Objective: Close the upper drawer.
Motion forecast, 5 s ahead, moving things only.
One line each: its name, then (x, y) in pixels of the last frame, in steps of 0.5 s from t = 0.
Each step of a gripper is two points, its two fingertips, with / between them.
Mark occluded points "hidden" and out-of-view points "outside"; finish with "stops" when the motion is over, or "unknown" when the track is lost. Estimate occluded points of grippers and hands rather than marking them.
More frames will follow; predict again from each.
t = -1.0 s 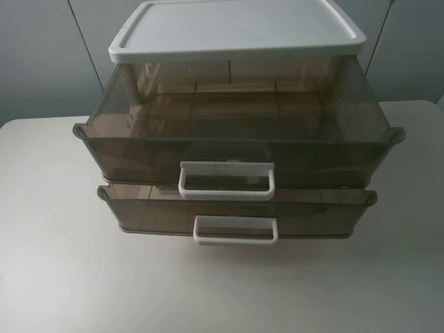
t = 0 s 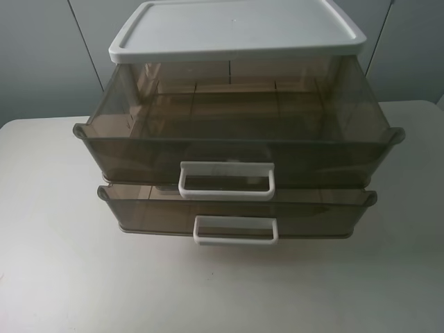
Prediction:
translucent brown drawer with white handle: (237, 126) (237, 126) (237, 126) (237, 126) (237, 126) (237, 126) (240, 112) (239, 99) (238, 92) (236, 87) (236, 85)
black robot gripper: outside outside (255, 125)/(259, 117) (172, 272)/(177, 259) (155, 325)/(163, 312) (209, 303)/(213, 291) (233, 257)/(234, 247) (241, 221)/(242, 211) (244, 197)/(245, 188) (241, 185)/(242, 177) (248, 161)/(249, 152)

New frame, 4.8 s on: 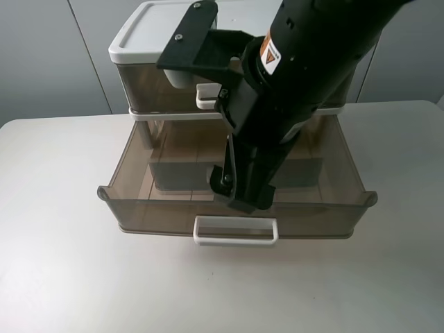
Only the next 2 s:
black robot gripper: (210, 180)/(213, 171) (328, 118)/(326, 110) outside outside outside

